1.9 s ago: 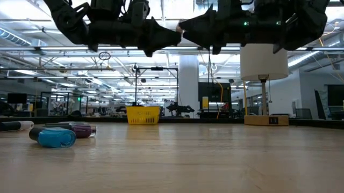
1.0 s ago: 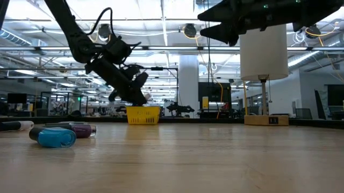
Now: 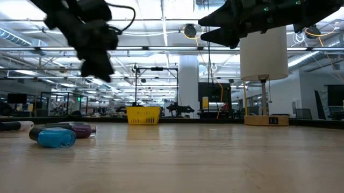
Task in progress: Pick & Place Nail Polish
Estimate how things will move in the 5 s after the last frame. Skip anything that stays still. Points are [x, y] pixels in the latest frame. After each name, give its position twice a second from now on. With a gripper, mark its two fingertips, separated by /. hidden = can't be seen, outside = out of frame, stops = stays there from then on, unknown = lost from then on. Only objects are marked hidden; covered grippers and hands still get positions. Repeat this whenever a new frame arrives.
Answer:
pale pink nail polish bottle: [16, 126] [16, 126] [16, 126] [16, 126] [17, 126] [17, 126] [51, 106] [94, 80] [137, 55] [143, 55] [143, 70]
robot's left gripper: [111, 82]/[114, 75] [21, 96]/[31, 93] outside/[15, 110] outside/[5, 122] outside/[10, 128] outside [13, 130]/[16, 130] [89, 89]/[90, 88] [136, 66]/[136, 66] [143, 62]/[144, 61] [144, 73]/[146, 72]
robot's right gripper: [198, 23]/[200, 37] [199, 25]/[200, 40] [203, 20]/[202, 38] [203, 19]/[202, 36] [203, 19]/[202, 36] [203, 19]/[202, 36] [204, 20]/[203, 37] [203, 20]/[203, 37] [203, 11]/[202, 28] [206, 6]/[203, 26] [206, 6]/[203, 26]

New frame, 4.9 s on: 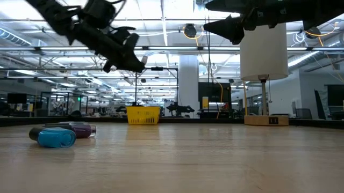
pale pink nail polish bottle: [143, 63] [144, 97] hidden hidden hidden hidden hidden hidden hidden hidden hidden
robot's left gripper: [143, 70]/[144, 69] [144, 102]/[145, 102] [144, 110]/[145, 109] [145, 107]/[149, 106] [148, 98]/[156, 94] [120, 61]/[118, 51] [0, 95]/outside outside outside outside outside

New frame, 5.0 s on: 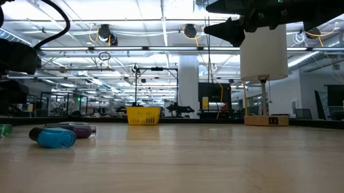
green nail polish bottle: [2, 130] [6, 130] [9, 130] [14, 130] [33, 129] [69, 56] [124, 38] [142, 43] [146, 61] [147, 96] [146, 99]
dark grey nail polish bottle: [66, 128] [66, 128] [66, 128] [68, 128] [81, 128] stops
robot's left gripper: outside outside outside [2, 137]/outside outside [58, 67]/[55, 66] [117, 50]/[116, 49] [139, 52]/[139, 51] [144, 67]/[145, 66] [144, 100]/[146, 100] [143, 104]/[144, 103]

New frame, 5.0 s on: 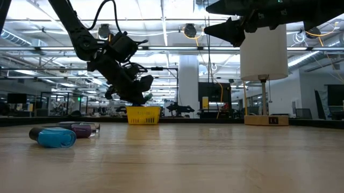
lavender nail polish bottle: [73, 126] [73, 126] [73, 126] [73, 126] [73, 126] [73, 126] [73, 126] [69, 126] [87, 111] [104, 96] [136, 75]
robot's left gripper: [143, 104]/[144, 103] [143, 104]/[145, 103] [142, 104]/[144, 103] [140, 104]/[147, 103] [141, 84]/[146, 82] [88, 107]/[96, 102] [74, 132]/[85, 131] [71, 135]/[77, 135] [78, 134]/[80, 134] [120, 97]/[121, 96] [151, 66]/[152, 64]

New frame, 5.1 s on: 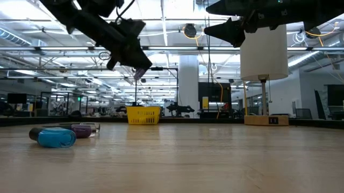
lavender nail polish bottle: [141, 72] [135, 81] hidden hidden hidden hidden hidden hidden hidden hidden hidden
robot's left gripper: [151, 67]/[152, 66] [142, 77]/[143, 76] [146, 95]/[147, 95] [144, 99]/[146, 99] [143, 100]/[148, 98] [148, 87]/[153, 85] [107, 79]/[104, 75] [80, 117]/[68, 121] [74, 131]/[64, 136] [73, 133]/[68, 135] [71, 134]/[70, 134]

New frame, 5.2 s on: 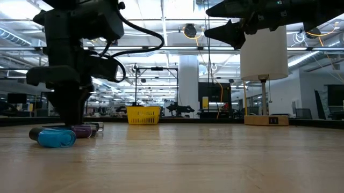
dark grey nail polish bottle: [86, 128] [122, 86] [167, 34] [165, 39] [164, 44] [164, 46] [162, 50] [159, 57] [155, 64] [146, 79] [142, 86]
robot's left gripper: [78, 132]/[77, 132] [117, 95]/[116, 95] [165, 46]/[165, 44] [168, 50]/[168, 49] [165, 53]/[166, 52] [165, 56]/[165, 55] [165, 56]/[165, 54] [164, 60]/[165, 59] [156, 69]/[157, 69] [141, 91]/[142, 91] [140, 91]/[142, 91]

